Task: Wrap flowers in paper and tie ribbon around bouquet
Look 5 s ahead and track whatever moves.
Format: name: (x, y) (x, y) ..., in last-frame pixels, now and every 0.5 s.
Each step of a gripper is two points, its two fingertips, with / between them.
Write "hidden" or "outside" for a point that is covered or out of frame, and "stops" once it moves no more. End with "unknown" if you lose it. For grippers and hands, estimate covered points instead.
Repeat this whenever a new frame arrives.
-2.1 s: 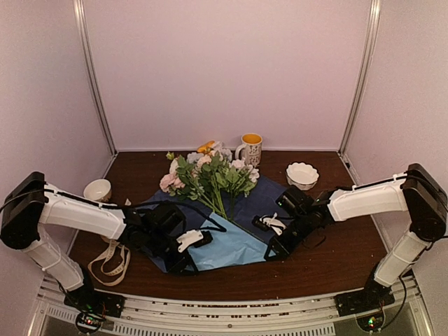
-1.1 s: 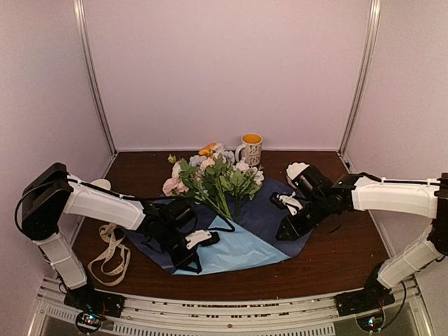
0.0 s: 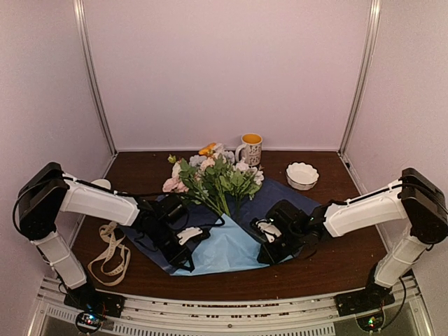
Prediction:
blue wrapping paper: (221, 223) (221, 223) (221, 223) (221, 223) (221, 223) (221, 223) (221, 223) (221, 223) (222, 223) (226, 221) (235, 217)
robot's left gripper: (192, 269)/(192, 269) (193, 270)/(193, 270) (193, 269)/(193, 270) (193, 269)/(193, 270) (180, 241)/(189, 246) (125, 212)/(138, 209) (120, 217)/(135, 213) (129, 219)/(136, 218) (137, 218)/(137, 217) (152, 199)/(152, 199) (187, 171)/(187, 171)
robot's right gripper: (259, 260)/(261, 259) (231, 257)/(232, 255) (239, 270)/(241, 268) (221, 255)/(222, 254) (225, 262)/(226, 262) stops

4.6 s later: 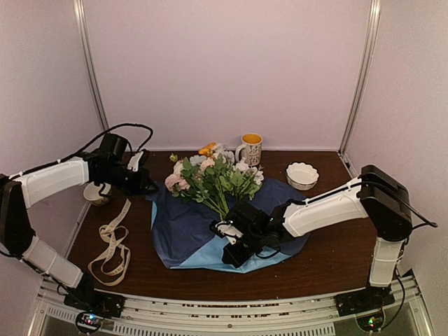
blue wrapping paper: (227, 220) (237, 217) (245, 214) (247, 212) (248, 214) stops
flower bouquet: (215, 181) (218, 181) (220, 181) (222, 182) stops
robot's left gripper: (158, 190)/(158, 190) (194, 167)/(194, 167) (210, 163)/(211, 163) (217, 166)/(217, 166) (216, 172)/(216, 172) (216, 172)/(216, 172) (226, 174)/(226, 174) (218, 157)/(231, 161) (270, 229)/(269, 244) (261, 249)/(255, 268) (248, 262)/(242, 278)
robot's right gripper: (224, 261)/(225, 260) (224, 260)/(225, 260) (231, 254)/(232, 254) (248, 230)/(252, 230) (260, 206)/(271, 207) (252, 206)/(252, 206) (261, 228)/(261, 228) (261, 228)/(261, 228) (258, 230)/(258, 230) (257, 230)/(257, 230) (259, 225)/(259, 225)

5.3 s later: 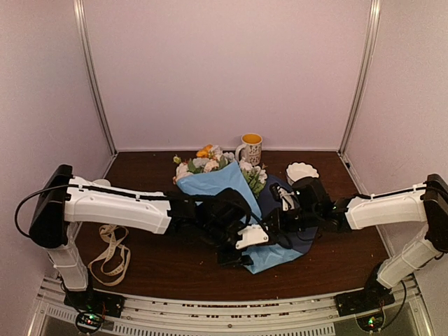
blue wrapping paper: (251, 215) (252, 216) (253, 216) (253, 216) (253, 216) (253, 217) (253, 218) (254, 220) stops
robot's left gripper: (251, 245)/(252, 264) (247, 239)/(260, 255) (253, 251)/(262, 264) (249, 257)/(255, 275) (272, 270)/(269, 288) (251, 276)/(248, 290) (250, 271)/(248, 288) (266, 269)/(262, 284) (256, 277)/(256, 278) (247, 279)/(246, 282) (255, 259)/(255, 274)
robot's right gripper: (260, 225)/(260, 225) (266, 231)/(266, 231) (270, 233)/(270, 233) (269, 231)/(269, 231) (269, 231)/(269, 231) (268, 234)/(268, 234) (269, 237)/(269, 237) (269, 236)/(269, 236) (271, 235)/(271, 235) (271, 243)/(271, 243) (268, 244)/(268, 244)

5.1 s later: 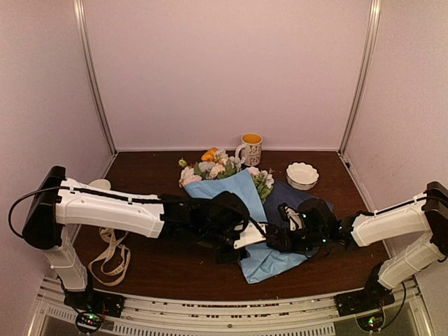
robot's left gripper: (246, 242)/(248, 256) (211, 213)/(220, 223) (191, 195)/(201, 201) (170, 179)/(181, 183) (216, 201)/(225, 210) (217, 203)/(225, 212) (217, 204)/(225, 213) (216, 204)/(225, 214) (215, 203)/(224, 213) stops
robot's right gripper: (268, 244)/(268, 244) (267, 244)/(267, 244) (263, 244)/(263, 244) (263, 247)/(263, 247) (265, 244)/(266, 244) (267, 234)/(276, 233) (249, 264)/(263, 262) (241, 270)/(247, 270) (243, 275)/(243, 275) (241, 284)/(241, 284) (249, 279)/(259, 277)

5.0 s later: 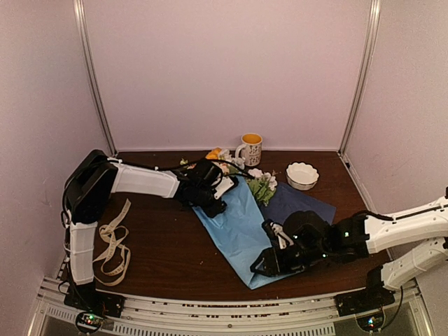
robot's left gripper: (216, 200)/(224, 211) (216, 200)/(224, 211) (216, 200)/(224, 211) (212, 192)/(222, 204) (189, 170)/(200, 181) (184, 183)/(196, 192) (196, 200)/(207, 210) (211, 195)/(222, 207) (233, 203)/(243, 215) (233, 208)/(242, 220) (233, 208)/(242, 220)
robot's right gripper: (252, 268)/(263, 267) (264, 242)/(277, 245) (261, 245)/(268, 246) (266, 249)/(266, 249) (268, 251)/(268, 251) (268, 252)/(268, 252) (267, 253)/(267, 253) (266, 253)/(266, 253) (266, 251)/(270, 252) (298, 213)/(310, 215) (319, 237)/(331, 241)

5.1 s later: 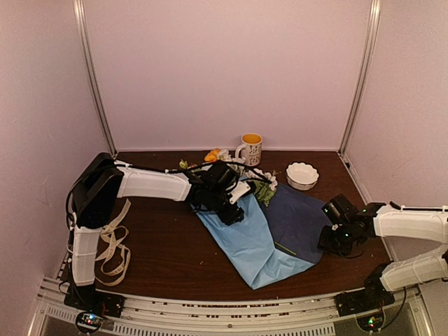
robot's right gripper: (318, 245)/(330, 249) (306, 245)/(313, 249) (309, 237)/(309, 237) (299, 235)/(303, 236) (296, 247)/(308, 251) (298, 258)/(313, 261) (293, 256)/(309, 259) (292, 258)/(308, 261) (298, 264)/(312, 265) (302, 255)/(303, 255) (287, 252)/(291, 250)

